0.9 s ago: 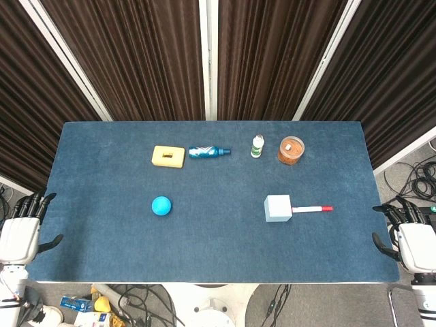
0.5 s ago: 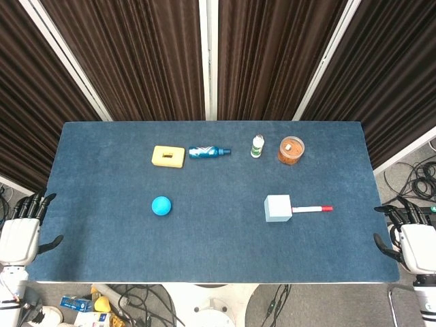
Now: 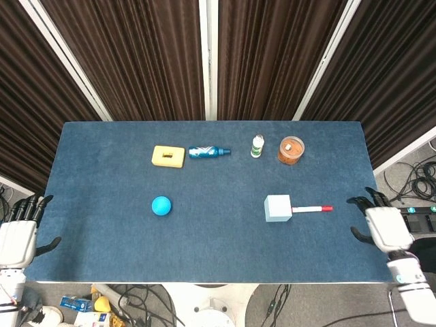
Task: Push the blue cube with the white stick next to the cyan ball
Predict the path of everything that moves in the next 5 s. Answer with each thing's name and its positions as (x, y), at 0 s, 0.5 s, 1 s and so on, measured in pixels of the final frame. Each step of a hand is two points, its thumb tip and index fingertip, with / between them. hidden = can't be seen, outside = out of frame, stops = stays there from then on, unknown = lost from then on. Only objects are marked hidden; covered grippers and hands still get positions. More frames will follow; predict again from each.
light blue cube: (278, 208) (278, 208) (278, 208) (278, 208) (278, 208) (278, 208) (253, 210) (235, 213) (228, 213) (202, 217) (187, 219)
white stick with red cap: (312, 209) (312, 209) (312, 209) (312, 209) (311, 208) (317, 206) (284, 207) (268, 208) (260, 209) (233, 211) (226, 210)
left robot hand: (60, 238)/(52, 196) (55, 240)/(46, 198) (55, 240)/(46, 199) stops
right robot hand: (352, 228)/(347, 201) (324, 218)/(317, 198) (320, 216)/(314, 200) (317, 212)/(313, 202) (315, 211)/(312, 202) (324, 209)/(322, 201) (290, 209)/(287, 200) (275, 211)/(271, 202) (267, 212)/(262, 203) (240, 213)/(234, 204) (233, 212)/(228, 203)

